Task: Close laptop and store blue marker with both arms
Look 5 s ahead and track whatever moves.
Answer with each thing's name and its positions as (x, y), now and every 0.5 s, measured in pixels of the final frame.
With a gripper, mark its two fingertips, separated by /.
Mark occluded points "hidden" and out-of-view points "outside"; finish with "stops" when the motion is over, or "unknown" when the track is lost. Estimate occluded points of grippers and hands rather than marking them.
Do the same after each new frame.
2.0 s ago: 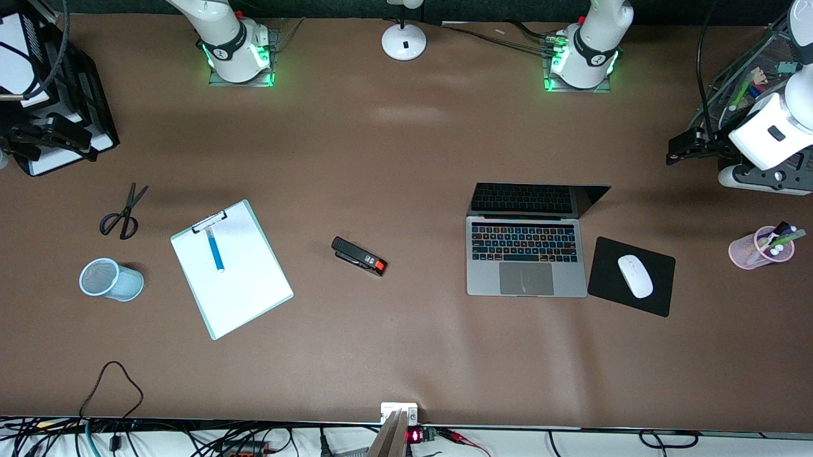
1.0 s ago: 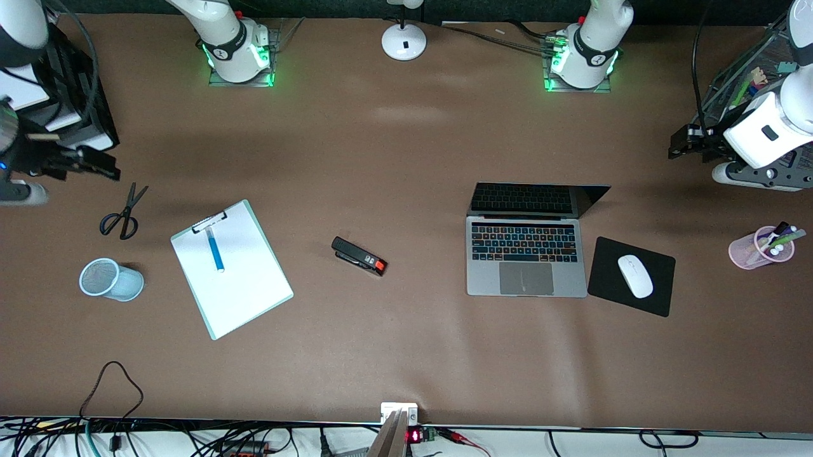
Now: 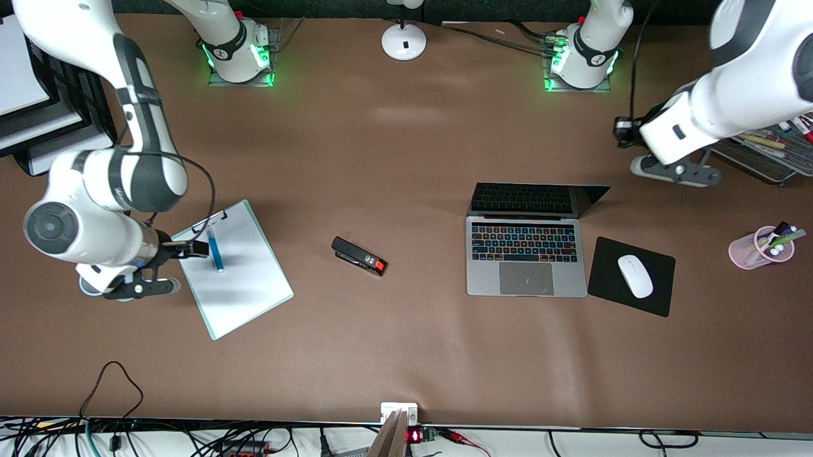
silver laptop: (530, 240) (530, 240) (529, 243) (526, 252) stops
blue marker: (215, 249) (215, 249) (215, 249) (215, 249) (215, 249) (215, 249) (215, 249) (215, 249) (215, 249) (209, 252) (183, 260)
robot's left gripper: (621, 144)/(621, 144) (555, 159)/(556, 159) (543, 181)/(543, 181) (552, 212)/(552, 212) (544, 237)/(544, 237) (536, 252)/(536, 252) (533, 260)/(534, 261) (530, 263)/(530, 263) (529, 265)/(529, 265) stops
robot's right gripper: (163, 258)/(202, 254) (179, 273)/(215, 263) (189, 275)/(223, 264) (195, 276)/(227, 263) (202, 272)/(226, 261) (206, 269)/(224, 262) (209, 269)/(224, 263) (211, 269)/(223, 264) (215, 268)/(220, 266) (211, 278)/(217, 275) (185, 291)/(192, 288)

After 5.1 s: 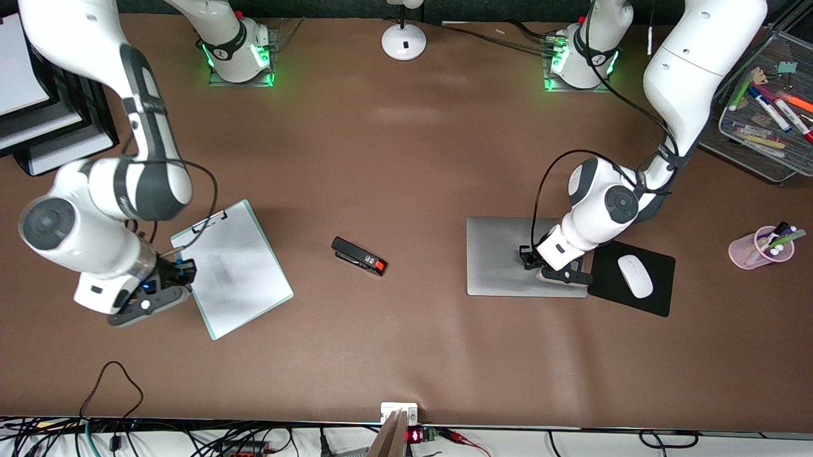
blue marker: (179, 261) (155, 274) (118, 283) (75, 280) (78, 262) (81, 258) (87, 261) (93, 265) (96, 269) (102, 270) (103, 271)
robot's left gripper: (525, 268)/(526, 268) (536, 256)/(537, 256) (560, 226)/(561, 226) (622, 203)/(623, 204) (665, 201)/(667, 201) (660, 188)/(677, 194) (654, 180)/(698, 195) (667, 173)/(714, 188) (673, 163)/(721, 178) stops
robot's right gripper: (180, 292)/(187, 289) (149, 290)/(157, 286) (118, 296)/(126, 289) (68, 280)/(74, 272) (83, 261)/(87, 253) (77, 254)/(80, 247) (85, 256)/(88, 250) (95, 258)/(98, 252) (97, 265)/(99, 259) stops

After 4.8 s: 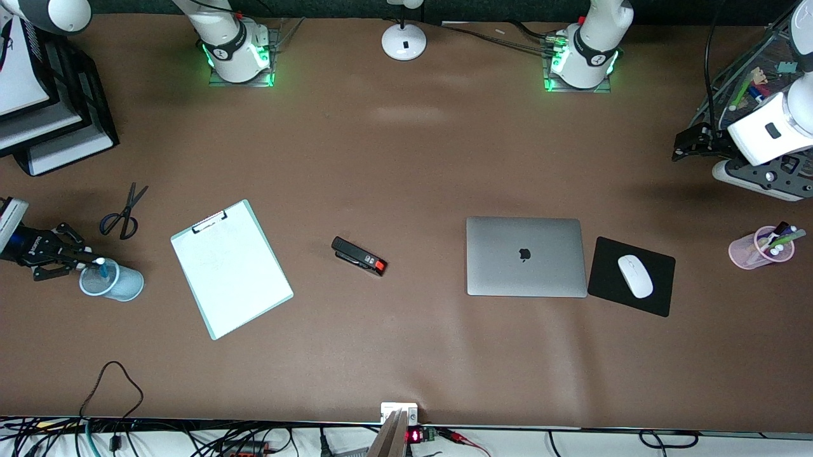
robot's left gripper: (675, 158)/(722, 173) (674, 161)/(721, 174) (678, 168)/(726, 181) (678, 169)/(726, 182) (678, 169)/(726, 181) (678, 169)/(726, 181) (680, 167)/(728, 179) (681, 166)/(728, 178) (682, 163)/(728, 175) (685, 170)/(732, 183) (686, 171)/(734, 184)
robot's right gripper: (102, 266)/(104, 260) (102, 268)/(104, 262) (99, 276)/(108, 253) (83, 281)/(99, 245) (62, 276)/(79, 236) (58, 268)/(76, 224) (67, 244)/(89, 204) (103, 229)/(131, 199) (119, 214)/(157, 199) (87, 193)/(134, 190) (22, 161)/(77, 162)

